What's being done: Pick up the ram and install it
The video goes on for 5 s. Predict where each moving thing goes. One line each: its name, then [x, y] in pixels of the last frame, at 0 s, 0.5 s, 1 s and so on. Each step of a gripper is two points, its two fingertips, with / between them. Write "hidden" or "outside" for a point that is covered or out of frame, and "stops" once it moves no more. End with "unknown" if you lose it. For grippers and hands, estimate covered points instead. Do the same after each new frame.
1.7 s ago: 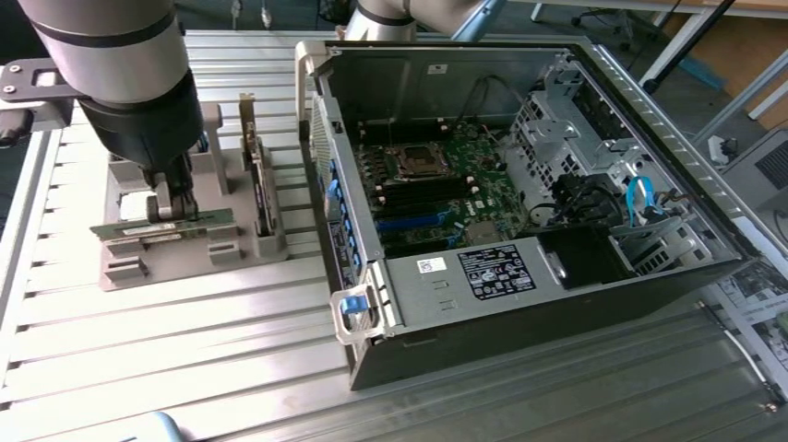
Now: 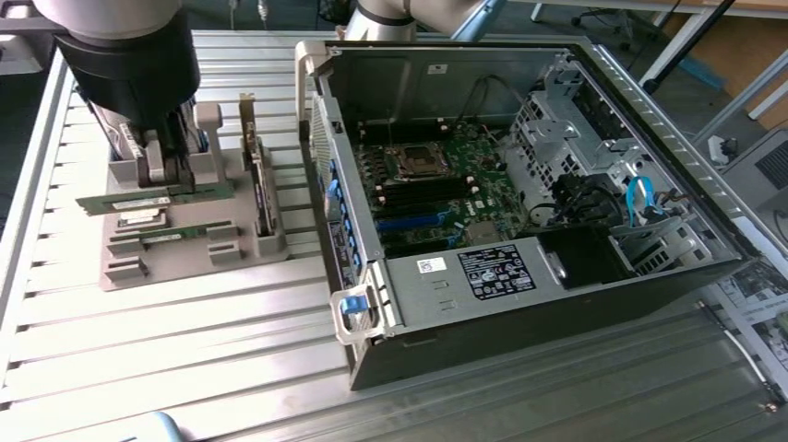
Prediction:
green RAM stick: [156, 198] [153, 188] [150, 179] [147, 169] [144, 160] [145, 159] [146, 158] [146, 157] [163, 156] [188, 155] [219, 152]
black robot gripper: [180, 193]/[180, 188] [178, 183]/[178, 178] [177, 172]/[177, 168] [175, 162]/[175, 157] [174, 152]/[174, 147] [174, 152]/[174, 147] [175, 151]/[175, 147] [176, 151]/[176, 146] [192, 149]/[192, 144] [217, 148]/[217, 143] [248, 146]/[248, 141]

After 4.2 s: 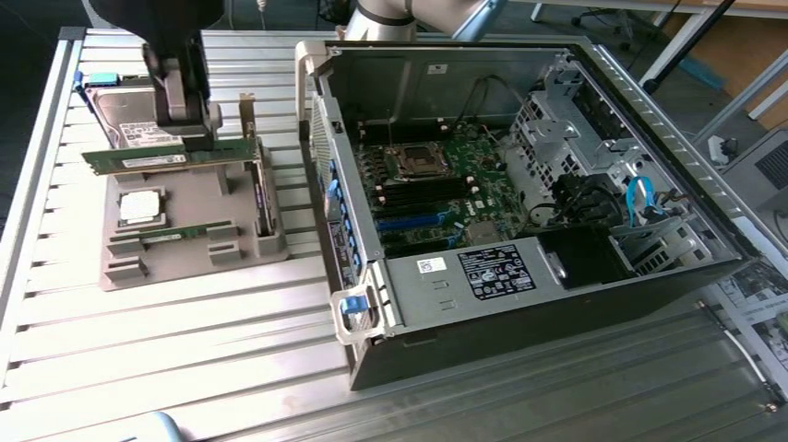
green RAM stick: [170, 156] [201, 154] [229, 152] [254, 150] [276, 149] [298, 148] [318, 146] [340, 145] [362, 143] [384, 141] [403, 139]
black robot gripper: [198, 149]/[198, 144] [229, 147]/[229, 142] [257, 146]/[257, 141] [282, 144]/[282, 139] [304, 142]/[304, 137] [325, 141]/[324, 136] [345, 139]/[344, 134] [366, 138]/[365, 133] [387, 136]/[385, 131] [408, 134]/[406, 130] [426, 133]/[424, 129]

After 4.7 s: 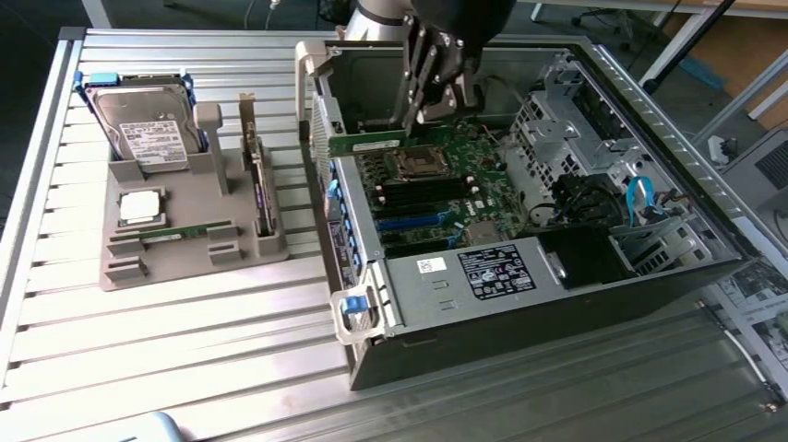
green RAM stick: [393, 140] [410, 139] [427, 138] [444, 136] [461, 135] stops
black robot gripper: [416, 134]/[414, 129] [433, 133]/[430, 128] [450, 132]/[447, 128] [467, 131]/[464, 127] [484, 130]/[480, 126] stops

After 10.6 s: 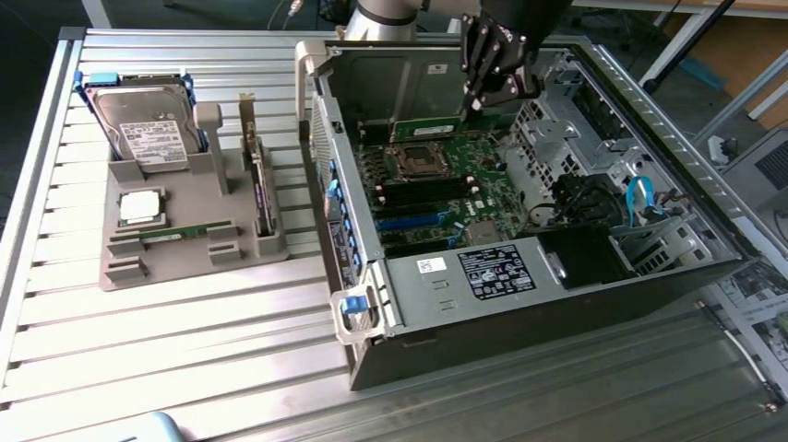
green RAM stick: [446, 126] [443, 133] [441, 139] [439, 145] [437, 149] [437, 149] [437, 149] [437, 150] [437, 150] [441, 149] [446, 149]
black robot gripper: [468, 122]/[464, 118] [465, 128]/[462, 124] [462, 135]/[459, 131] [460, 141]/[456, 137] [458, 145]/[454, 141] [458, 145]/[454, 141] [458, 146]/[454, 142] [458, 146]/[454, 142] [458, 146]/[454, 142] [461, 145]/[457, 142] [465, 145]/[462, 141]

